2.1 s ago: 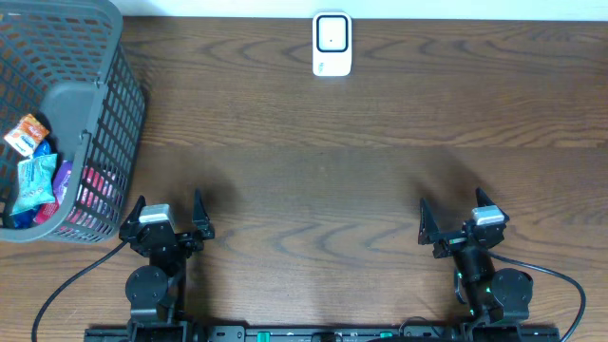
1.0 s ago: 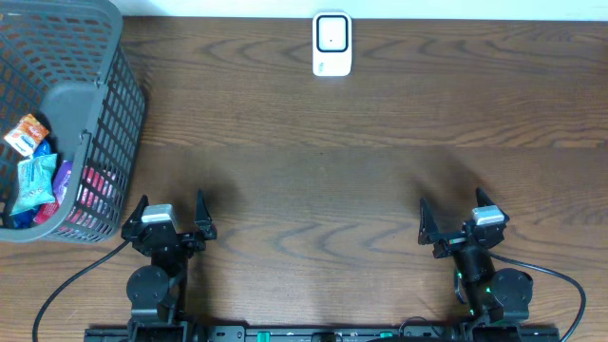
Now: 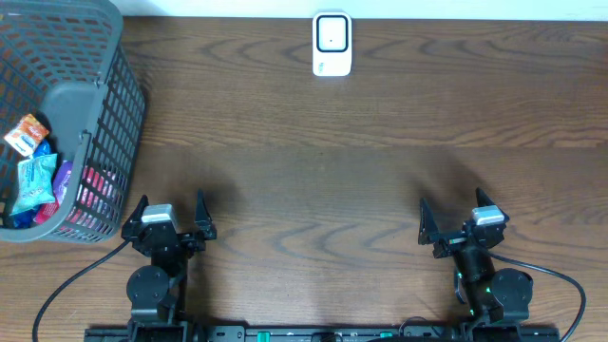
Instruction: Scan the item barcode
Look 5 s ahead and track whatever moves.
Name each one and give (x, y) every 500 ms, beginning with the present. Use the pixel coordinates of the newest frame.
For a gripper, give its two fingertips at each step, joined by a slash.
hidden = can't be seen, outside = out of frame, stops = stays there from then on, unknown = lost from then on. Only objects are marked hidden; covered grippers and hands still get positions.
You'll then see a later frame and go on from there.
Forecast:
robot's left gripper: (148, 197)/(199, 192) (148, 197)/(199, 192) (169, 195)/(214, 193) (188, 193)/(215, 188) (175, 196)/(213, 188) (163, 187)/(210, 171) (178, 184)/(227, 173) (166, 190)/(219, 176) (122, 174)/(184, 157) (110, 144)/(169, 121) (64, 113)/(116, 77)

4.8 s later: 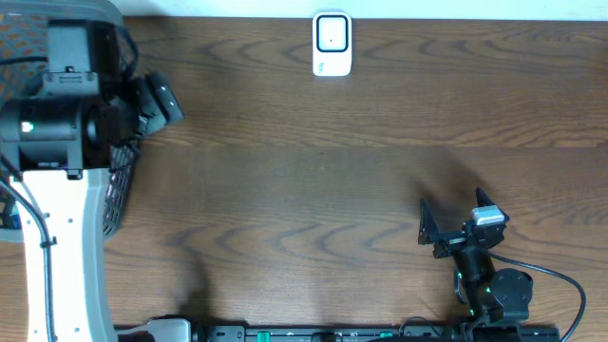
pink and purple pack: (73, 193) (73, 193) (73, 193) (73, 193) (73, 193) (73, 193) (73, 193) (75, 193) (72, 171) (61, 106) (212, 93)
teal packet: (35, 183) (35, 183) (35, 183) (35, 183) hidden hidden hidden hidden hidden (73, 184) (73, 184)
robot's left gripper: (103, 125)/(159, 98) outside/(39, 66) outside/(13, 71) outside outside/(25, 107) (45, 180)/(75, 149) (71, 194)/(93, 169) (81, 192)/(86, 186) (70, 153)/(72, 151) (32, 99)/(34, 96) (246, 82)/(249, 82)

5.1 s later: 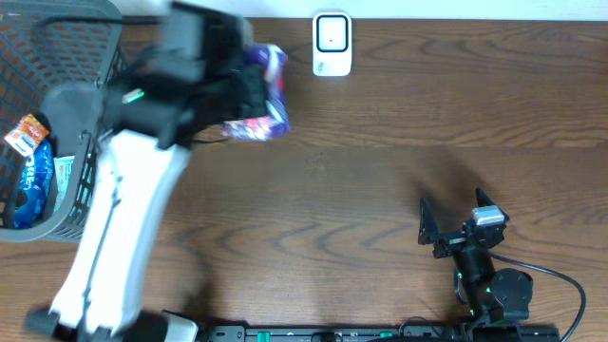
pink and purple pack: (251, 93) (295, 176) (298, 175) (302, 175) stops
robot's left gripper: (263, 96)/(266, 96) (266, 151)/(304, 154) (224, 125)/(270, 121) (81, 126)/(133, 92) (17, 158)/(54, 106) (16, 158)/(52, 106) (23, 159)/(58, 107) (47, 148)/(85, 102) (149, 97)/(187, 102) (209, 80)/(233, 118) (198, 83)/(228, 122)

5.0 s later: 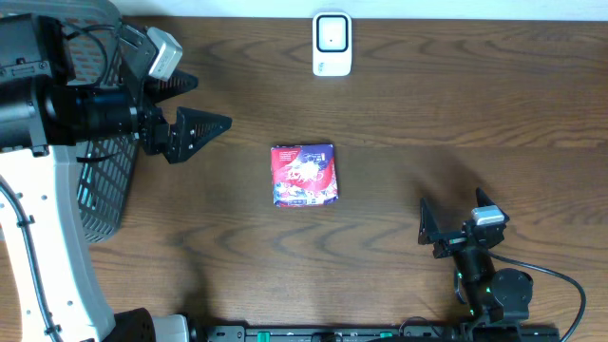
teal packet: (73, 184) (73, 184) (73, 184) (73, 184) (73, 184) (73, 184) (73, 184) (73, 184) (73, 184) (75, 183) (77, 167)
robot's left gripper: (198, 83)/(228, 122) (127, 69)/(181, 74) (73, 90)/(132, 70) (67, 93)/(126, 71) (19, 86)/(79, 57) outside/(24, 67) outside/(42, 91) (36, 157)/(75, 124) (63, 175)/(99, 146) (73, 179)/(97, 162) (83, 169)/(85, 168)

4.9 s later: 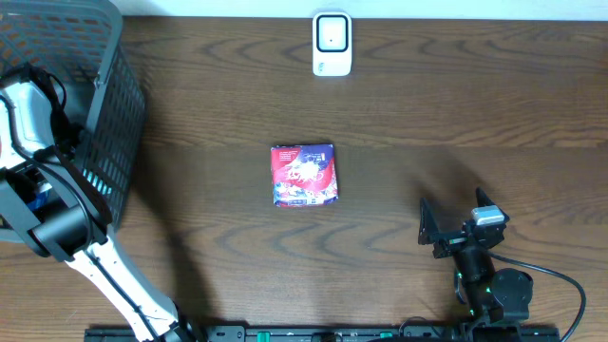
teal packet: (82, 177) (57, 127) (55, 89) (205, 89) (323, 106) (383, 146) (412, 168) stops
robot's left gripper: (82, 174)/(84, 172) (40, 108)/(42, 106) (55, 82)/(58, 80) (231, 67)/(234, 67) (333, 100)/(336, 101) (363, 124)/(390, 129) (339, 114)/(379, 120) (256, 77)/(302, 75) (72, 43)/(123, 20) outside/(14, 83) (1, 166)/(43, 134)

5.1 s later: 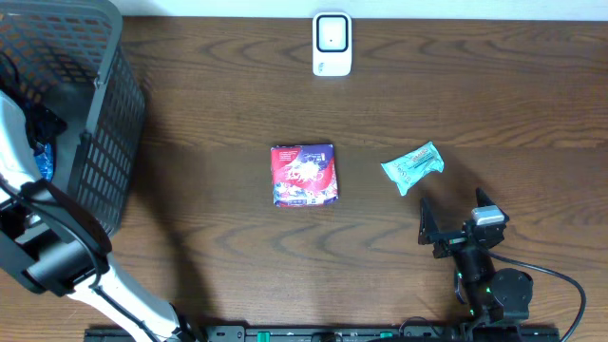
blue Oreo pack: (33, 184) (33, 184) (33, 184) (33, 184) (35, 168) (50, 111) (109, 64) (213, 71) (316, 79) (352, 114) (389, 150)
small orange pack: hidden hidden hidden hidden hidden (50, 122) (65, 127) stops
robot's left gripper: (6, 168)/(47, 137) (23, 165)/(53, 146) (26, 169)/(62, 147) (40, 156)/(45, 153) (39, 154)/(41, 152) (33, 81)/(35, 79) (86, 14)/(89, 13) (209, 17)/(212, 17) (321, 57)/(324, 57) (365, 96)/(388, 105) (343, 81)/(368, 89)

